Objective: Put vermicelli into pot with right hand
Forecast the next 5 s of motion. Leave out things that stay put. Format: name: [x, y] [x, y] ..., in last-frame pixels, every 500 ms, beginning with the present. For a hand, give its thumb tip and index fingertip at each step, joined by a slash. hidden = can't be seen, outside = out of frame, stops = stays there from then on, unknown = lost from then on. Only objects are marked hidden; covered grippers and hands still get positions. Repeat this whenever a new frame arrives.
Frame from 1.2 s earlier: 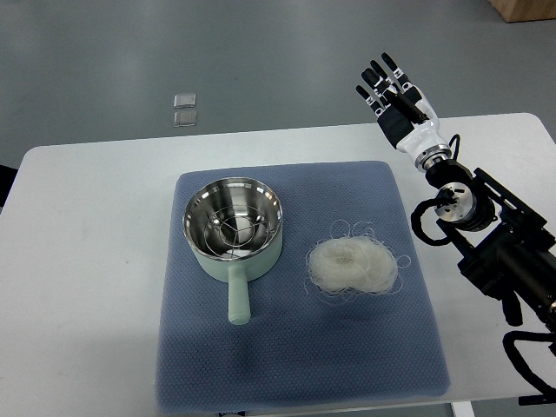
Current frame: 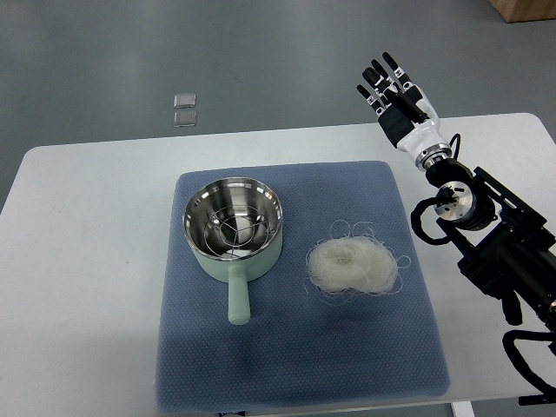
white vermicelli bundle: [353, 265] [353, 265] [353, 265] [353, 265] [353, 265] [353, 264] [351, 261] [350, 257] [320, 169] [282, 60] [260, 125]
right robot hand: [368, 72]/[385, 54] [338, 104]/[342, 68] [308, 136]/[300, 82] [358, 165]/[313, 125] [366, 216]/[323, 180] [372, 254]/[333, 218] [363, 257]/[332, 222] [353, 259]/[331, 226] [319, 171]/[296, 133] [280, 61]/[254, 18] [259, 126]/[232, 89]

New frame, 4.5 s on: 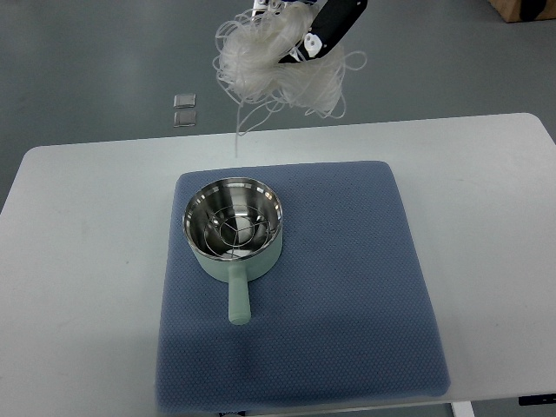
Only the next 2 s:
white vermicelli bundle: [282, 60] [260, 124] [237, 189] [229, 217] [230, 222]
right robot hand: [280, 61]/[254, 17] [259, 126]/[232, 89] [238, 191]/[210, 161] [253, 163]/[237, 127] [292, 73]/[297, 25]

